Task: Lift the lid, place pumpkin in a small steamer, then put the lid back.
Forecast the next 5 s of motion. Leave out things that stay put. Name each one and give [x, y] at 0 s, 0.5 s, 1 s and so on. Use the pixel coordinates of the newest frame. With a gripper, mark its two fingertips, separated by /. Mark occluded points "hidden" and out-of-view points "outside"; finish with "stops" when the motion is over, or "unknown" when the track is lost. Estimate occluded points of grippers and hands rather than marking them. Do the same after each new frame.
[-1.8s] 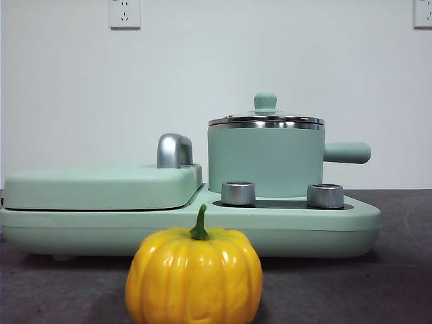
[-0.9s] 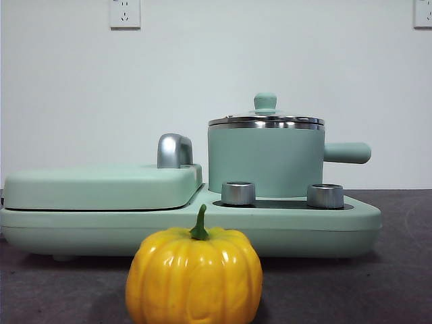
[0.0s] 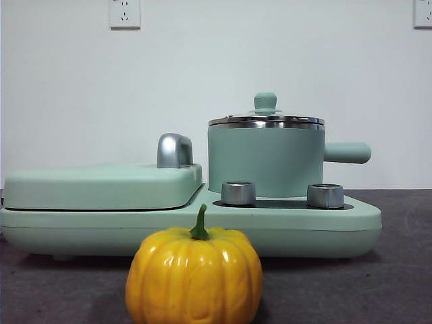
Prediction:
left gripper: outside [64, 0]/[61, 3] [69, 4]/[66, 7] outside [198, 8]/[180, 22] [236, 31]/[215, 42] [275, 55]/[253, 64] [284, 79]/[261, 87] [282, 97]/[260, 103] [280, 100]/[264, 105] [280, 100]/[265, 105]

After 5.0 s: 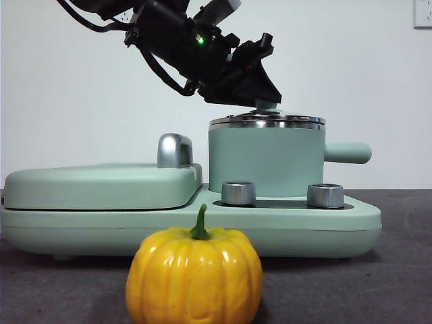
glass lid with green knob: [267, 113] [260, 76] [218, 28] [132, 37] [78, 27] [66, 26] stops
yellow toy pumpkin: [194, 275] [194, 275] [194, 275] [194, 275] [194, 275] [194, 275] [194, 275] [194, 275] [195, 278] [196, 282] [248, 284]
left gripper: [280, 100]/[265, 105] [273, 56]/[258, 61] [233, 2]/[218, 6] [154, 15]/[141, 19] [103, 5]/[90, 9] [90, 3]/[78, 7] [90, 5]/[77, 9] stops
right gripper: outside outside outside outside outside [188, 73]/[211, 100] [180, 162]/[203, 163] [175, 229]/[198, 213] [174, 265]/[197, 246] [172, 294]/[196, 271] [222, 293]/[244, 272]

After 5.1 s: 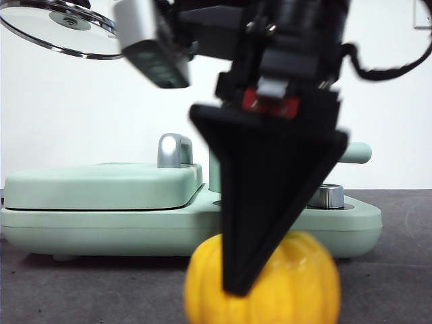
yellow toy pumpkin: [262, 285] [321, 136] [374, 30] [338, 2] [294, 18] [275, 81] [269, 126] hidden hidden hidden hidden
right gripper: [236, 292]/[257, 271] [283, 112]/[336, 114] [347, 15]/[400, 16] outside [265, 2]/[323, 4] [249, 71]/[294, 70] [242, 124]/[282, 119] [238, 146]/[275, 144] [236, 158]/[273, 157] [236, 143]/[275, 144] [264, 61]/[299, 70]

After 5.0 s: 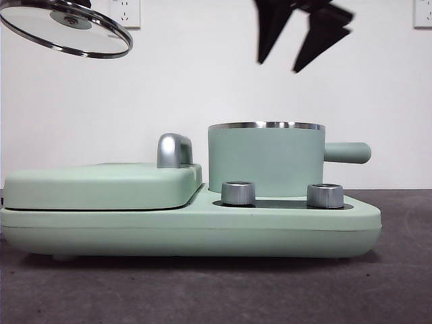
glass lid with green knob: [65, 28] [75, 28] [108, 23] [162, 33] [219, 45] [248, 71] [261, 83] [267, 103] [265, 113] stops
left gripper: [90, 5]/[77, 9] [101, 5]/[88, 9] [134, 1]/[120, 2] [183, 8]/[169, 12] [235, 20]/[220, 26] [261, 48]/[246, 54] [273, 62]/[257, 68] [279, 85]/[264, 90] [279, 99]/[263, 103] stops
right gripper: [261, 63]/[296, 72] [332, 24]/[372, 38] outside outside outside outside outside outside outside outside outside

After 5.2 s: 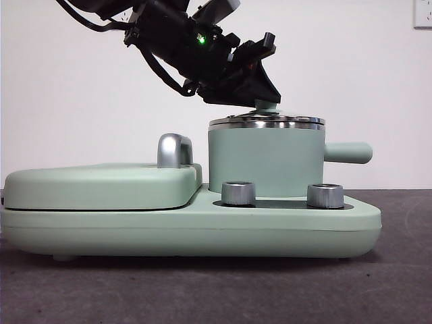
left gripper: [280, 100]/[264, 105] [283, 102]/[258, 107] [261, 40]/[234, 56] [186, 14]/[154, 39] outside outside outside outside outside outside outside

